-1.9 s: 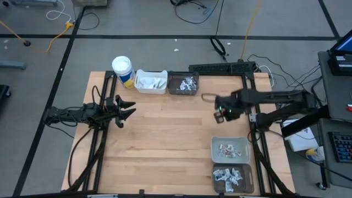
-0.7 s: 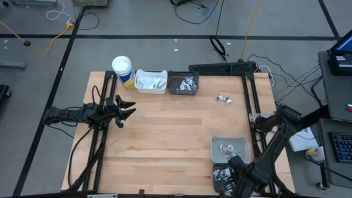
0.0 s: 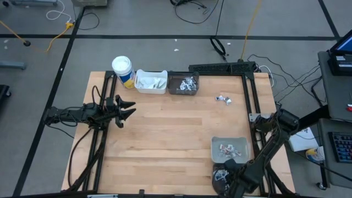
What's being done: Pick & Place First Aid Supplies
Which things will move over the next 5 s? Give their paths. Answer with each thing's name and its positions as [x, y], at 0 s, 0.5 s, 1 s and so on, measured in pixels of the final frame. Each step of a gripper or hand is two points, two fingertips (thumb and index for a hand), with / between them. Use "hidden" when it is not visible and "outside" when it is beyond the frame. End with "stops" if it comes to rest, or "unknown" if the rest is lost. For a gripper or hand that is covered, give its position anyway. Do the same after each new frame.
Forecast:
robot's right gripper: [231, 180]/[233, 179] [225, 180]/[234, 175] [224, 166]/[232, 162] [216, 147]/[224, 142] [210, 119]/[218, 115] [209, 97]/[217, 96] [215, 95]/[222, 92] [215, 100]/[222, 97] [217, 99]/[220, 98] [218, 99]/[218, 99] [223, 99]/[223, 99]

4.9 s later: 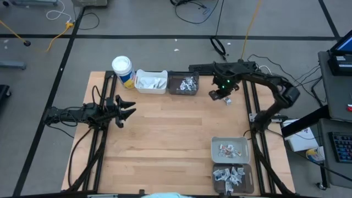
small silver packet: [222, 97] hidden hidden hidden hidden hidden hidden [219, 173] stops
robot's right gripper: [220, 98]/[220, 98] [229, 108]/[229, 108] [230, 125]/[230, 125] [234, 151]/[234, 151] [238, 175]/[238, 175] [231, 181]/[231, 181] [227, 183]/[233, 179] [234, 155]/[241, 151] [232, 125]/[238, 123] [226, 101]/[232, 100] [226, 97]/[231, 96]

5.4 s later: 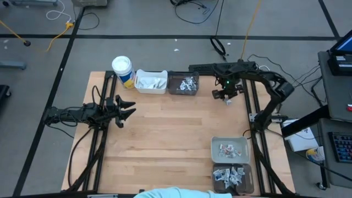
small silver packet: [227, 101] hidden hidden hidden hidden hidden hidden hidden hidden [190, 82] [190, 82]
human hand: [242, 197]/[251, 196] [242, 196]/[251, 196] [240, 194]/[249, 196] [235, 191]/[246, 196] [230, 188]/[243, 196] [217, 188]/[230, 196] [205, 188]/[217, 195] [202, 189]/[213, 196] [202, 190]/[213, 196] outside outside
robot's right gripper: [225, 100]/[230, 98] [226, 104]/[229, 103] [229, 101]/[229, 101] [227, 91]/[227, 91] [212, 81]/[212, 81] [199, 81]/[199, 81] [195, 85]/[195, 85] [195, 90]/[195, 90] [191, 91]/[195, 87] [189, 81]/[194, 77] [200, 79]/[204, 74]

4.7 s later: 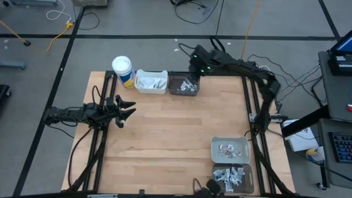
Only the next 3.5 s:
robot's right gripper: [192, 77]/[196, 73] [208, 80]/[212, 76] [222, 90]/[226, 85] [223, 95]/[227, 90] [225, 95]/[229, 90] stops

